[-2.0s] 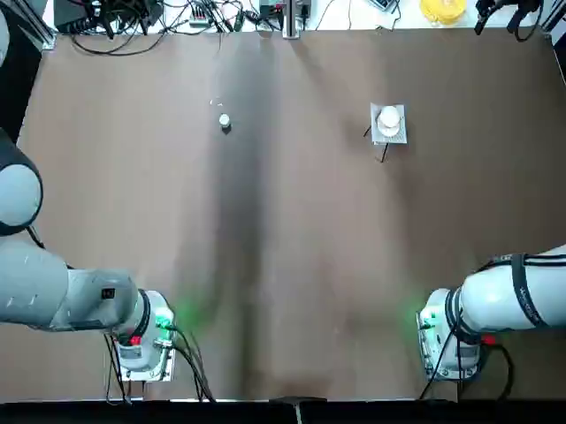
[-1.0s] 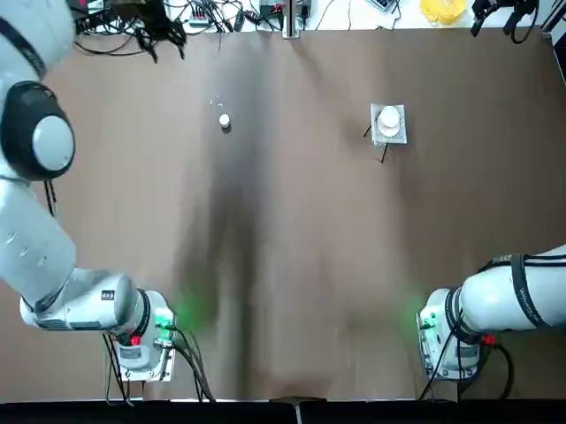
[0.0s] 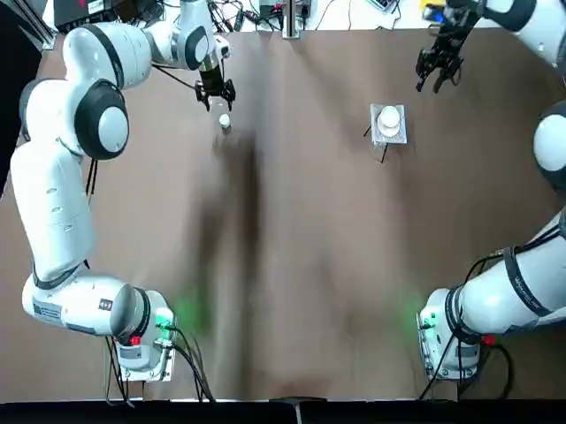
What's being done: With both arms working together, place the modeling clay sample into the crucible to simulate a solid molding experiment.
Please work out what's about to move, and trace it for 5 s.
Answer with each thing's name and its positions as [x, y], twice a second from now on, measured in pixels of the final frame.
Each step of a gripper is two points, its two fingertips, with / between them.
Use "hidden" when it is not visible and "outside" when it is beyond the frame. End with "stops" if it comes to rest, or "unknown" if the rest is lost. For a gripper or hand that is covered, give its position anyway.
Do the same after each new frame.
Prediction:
small white clay sample: [225, 122] [225, 122] [225, 122] [224, 121] [224, 120] [224, 120] [216, 97] [207, 72] [208, 60] [223, 63] [242, 69]
white crucible: [389, 117] [389, 117] [389, 117] [389, 117] [388, 119] [388, 119] [389, 113] [390, 107] [359, 104] [328, 106] [298, 106]
left gripper: [209, 111]/[231, 110] [211, 115]/[232, 114] [213, 119]/[233, 118] [215, 123]/[232, 122] [220, 126]/[231, 125] [220, 126]/[230, 125] [212, 103]/[223, 101] [204, 78]/[215, 77] [203, 67]/[216, 63] [219, 70]/[232, 65] [239, 78]/[251, 72]
right gripper: [418, 91]/[435, 93] [406, 106]/[419, 107] [396, 119]/[407, 119] [395, 124]/[403, 124] [395, 126]/[400, 126] [396, 124]/[399, 124] [397, 118]/[400, 118] [399, 112]/[401, 113] [367, 109]/[370, 111] [336, 112]/[338, 113] [304, 113]/[307, 115]

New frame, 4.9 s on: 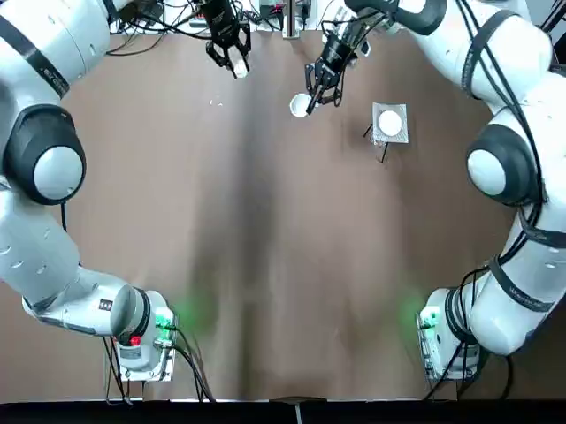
small white clay sample: [240, 69] [257, 73] [268, 79] [267, 82] [267, 85] [266, 86] [264, 73] [266, 71] [275, 82] stops
white crucible: [301, 106] [283, 109] [275, 107] [277, 104] [278, 100] [279, 97] [277, 97] [276, 92] [276, 85] [277, 84] [279, 81]
left gripper: [236, 78]/[249, 72] [254, 82]/[266, 73] [264, 88]/[276, 79] [264, 91]/[280, 81] [263, 94]/[284, 83] [263, 96]/[288, 84] [262, 83]/[280, 57] [264, 81]/[281, 56] [270, 90]/[286, 77] [270, 86]/[287, 74] [264, 81]/[282, 62]
right gripper: [307, 112]/[310, 114] [289, 116]/[291, 118] [280, 115]/[283, 117] [282, 111]/[285, 113] [283, 108]/[286, 110] [285, 104]/[287, 107] [282, 104]/[285, 107] [281, 100]/[284, 103] [280, 94]/[282, 97] [281, 92]/[284, 95] [284, 89]/[286, 91]

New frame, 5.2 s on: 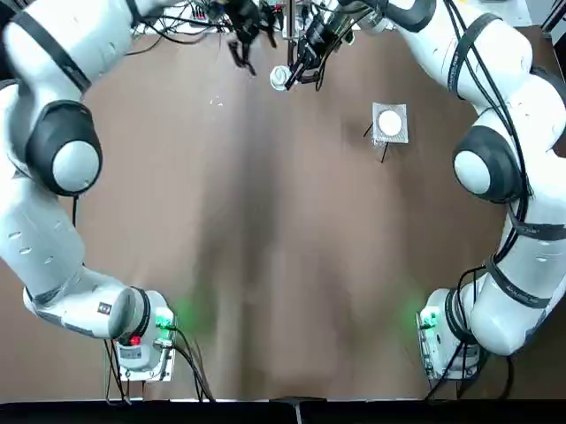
small white clay sample: [279, 77] [310, 79] [362, 90] [375, 99] [383, 108] [390, 117] stops
white crucible: [280, 79] [311, 80] [363, 90] [376, 99] [384, 108] [391, 116] stops
left gripper: [256, 76]/[275, 48] [187, 47]/[215, 30] [164, 44]/[193, 41] [149, 42]/[180, 42] [135, 39]/[168, 41] [121, 36]/[156, 41] [121, 35]/[156, 39] [125, 34]/[161, 37] [128, 33]/[163, 38] [124, 32]/[159, 36] [120, 32]/[154, 35]
right gripper: [286, 87]/[288, 89] [318, 87]/[321, 89] [370, 94]/[372, 95] [384, 102]/[386, 103] [391, 110]/[395, 112] [398, 117]/[403, 119] [394, 114]/[409, 116] [393, 103]/[415, 107] [398, 92]/[422, 96] [412, 70]/[439, 71] [427, 48]/[456, 47]

